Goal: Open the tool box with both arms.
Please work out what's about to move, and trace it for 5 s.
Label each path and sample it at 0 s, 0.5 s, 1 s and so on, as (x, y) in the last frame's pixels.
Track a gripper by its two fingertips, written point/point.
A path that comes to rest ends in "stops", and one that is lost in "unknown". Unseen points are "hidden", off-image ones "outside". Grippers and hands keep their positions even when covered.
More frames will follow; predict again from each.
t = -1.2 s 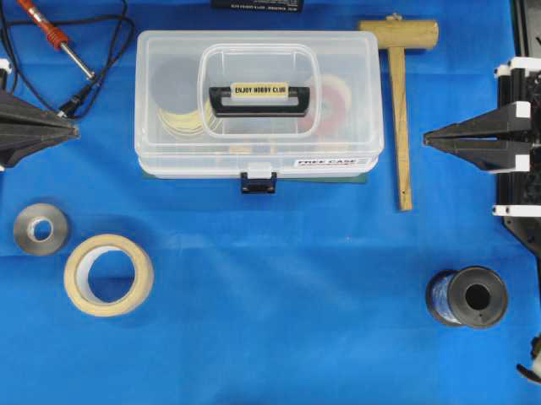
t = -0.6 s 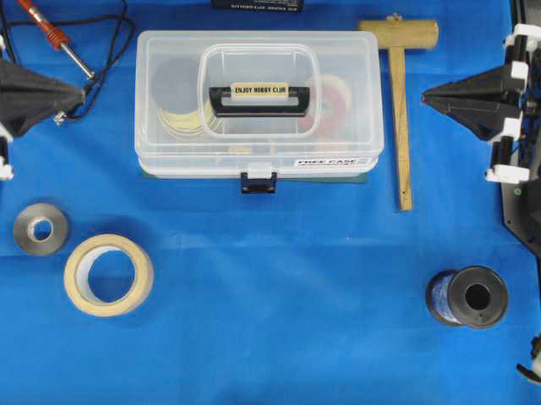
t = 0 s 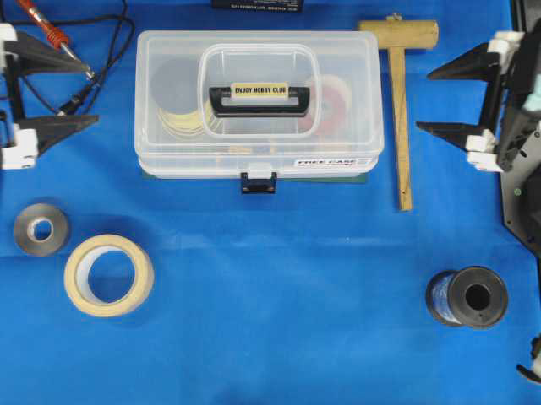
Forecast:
clear plastic toolbox lid: (259, 100) (259, 100) (260, 100) (261, 97) (260, 92) (259, 83) (257, 68) (259, 37) (261, 19) (260, 15) (259, 14)
robot's left gripper: (85, 61)/(99, 125) (107, 69)/(123, 127) (130, 64)/(146, 120) (130, 66)/(146, 121) (125, 51)/(143, 109) (121, 40)/(140, 99) (112, 6)/(138, 62) outside/(140, 29) outside/(144, 1) outside outside
robot's right gripper: (418, 132)/(433, 77) (400, 137)/(416, 86) (380, 128)/(396, 78) (376, 128)/(391, 77) (378, 118)/(394, 65) (381, 112)/(398, 58) (380, 96)/(399, 41) (384, 50)/outside (382, 11)/outside outside outside

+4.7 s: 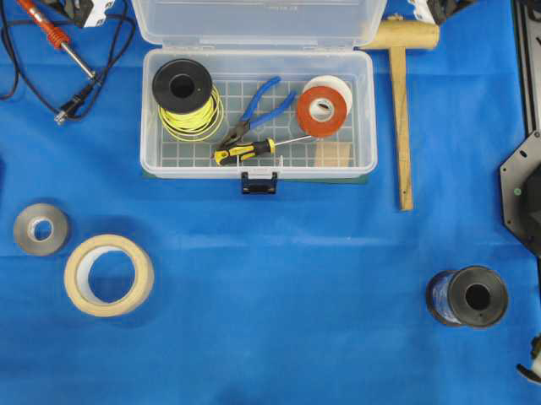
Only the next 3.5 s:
robot's left gripper: outside outside outside outside/(133, 33) (150, 93)/(155, 159) (112, 105)/(112, 174) (56, 112)/(55, 180) (52, 115)/(50, 182)
robot's right gripper: outside outside outside (390, 25)/outside (364, 169)/(367, 107) (406, 184)/(406, 122) (444, 192)/(443, 134) (443, 192)/(442, 134)

